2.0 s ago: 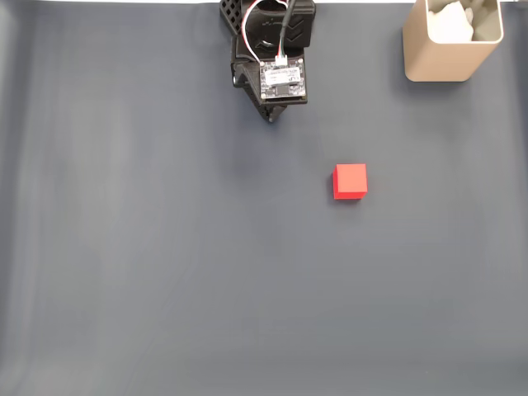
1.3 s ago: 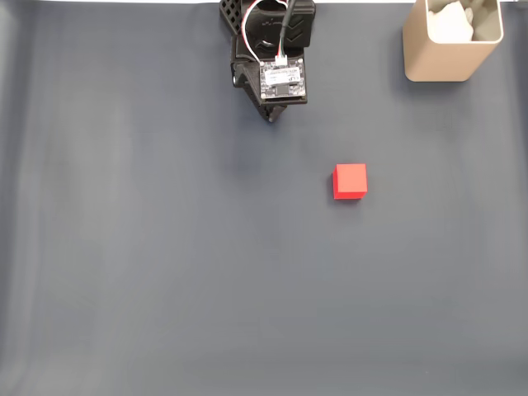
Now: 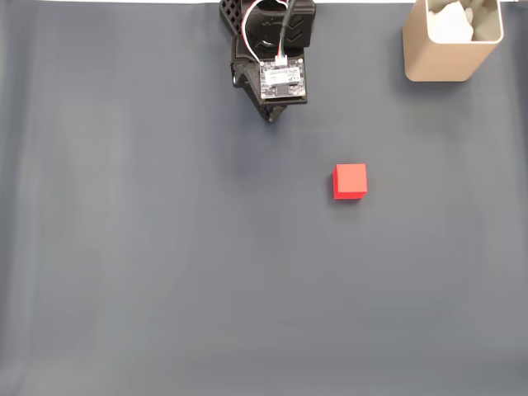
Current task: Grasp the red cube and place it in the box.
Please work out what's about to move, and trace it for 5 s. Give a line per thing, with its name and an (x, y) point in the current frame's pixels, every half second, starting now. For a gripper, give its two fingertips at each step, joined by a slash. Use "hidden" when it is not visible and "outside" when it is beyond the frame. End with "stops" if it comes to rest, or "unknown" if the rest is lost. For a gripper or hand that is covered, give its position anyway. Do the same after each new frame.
black robot gripper: (270, 122)/(274, 120) (267, 123)/(271, 122) (264, 125)/(268, 124) (264, 126)/(268, 125) (290, 113)/(295, 112) (310, 114)/(325, 111) (327, 125)/(356, 118) (340, 142)/(391, 128) (339, 161)/(414, 145) (331, 177)/(405, 158) (324, 182)/(399, 159)

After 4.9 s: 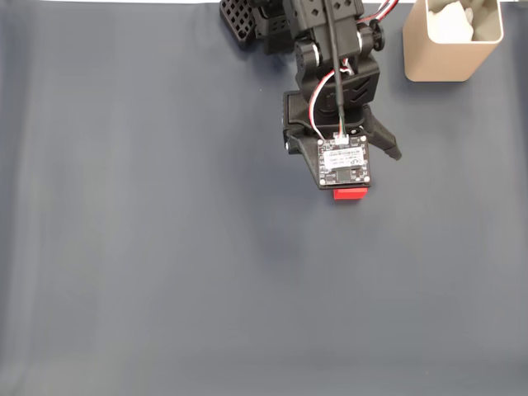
red cube: (350, 181) (350, 181) (350, 181) hidden (350, 181) (345, 180) (346, 175) (375, 152) (416, 111) (441, 77) (465, 42)
black robot gripper: (323, 181)/(398, 158) (325, 186)/(402, 162) (324, 188)/(399, 170) (323, 188)/(397, 173) (324, 185)/(381, 175) (325, 181)/(363, 176) (329, 175)/(361, 170) (354, 156)/(389, 144) (391, 121)/(426, 101) (418, 91)/(445, 66) (445, 61)/(465, 30)

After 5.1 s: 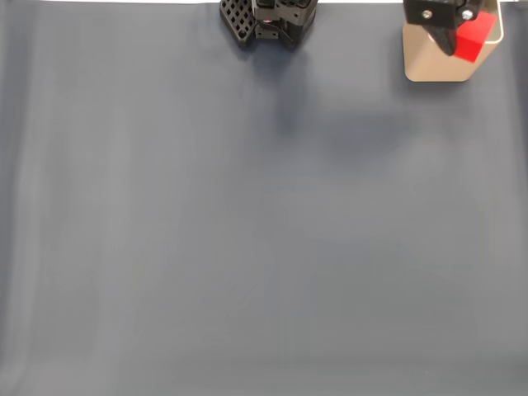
red cube: (470, 35) (477, 11) (471, 0) (461, 0) (462, 0) (465, 0) (469, 0) (474, 0) (463, 11) (454, 23) (448, 30)
black robot gripper: (450, 55)/(469, 23) (462, 29)/(474, 7) (458, 14)/(469, 0) (449, 15)/(460, 0) (449, 18)/(460, 0) (453, 17)/(464, 0) (458, 17)/(468, 0) (462, 16)/(473, 0) (462, 18)/(477, 0) (460, 20)/(476, 0) (460, 23)/(475, 0)

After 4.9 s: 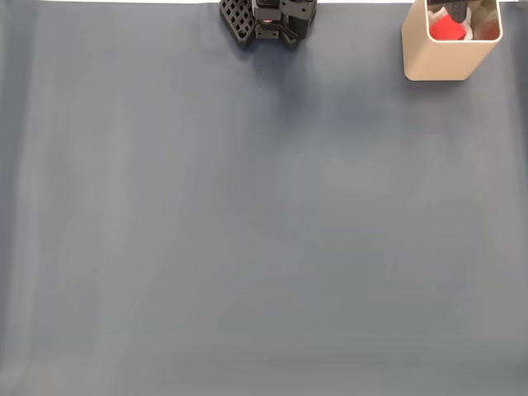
black robot gripper: (460, 22)/(475, 0) (460, 24)/(474, 0) (446, 50)/(472, 12) (396, 97)/(429, 67) (330, 113)/(348, 101) (290, 111)/(298, 108) (278, 117)/(284, 116) (270, 127)/(276, 127) (264, 129)/(269, 129) (266, 122)/(270, 121) (269, 122)/(273, 121)

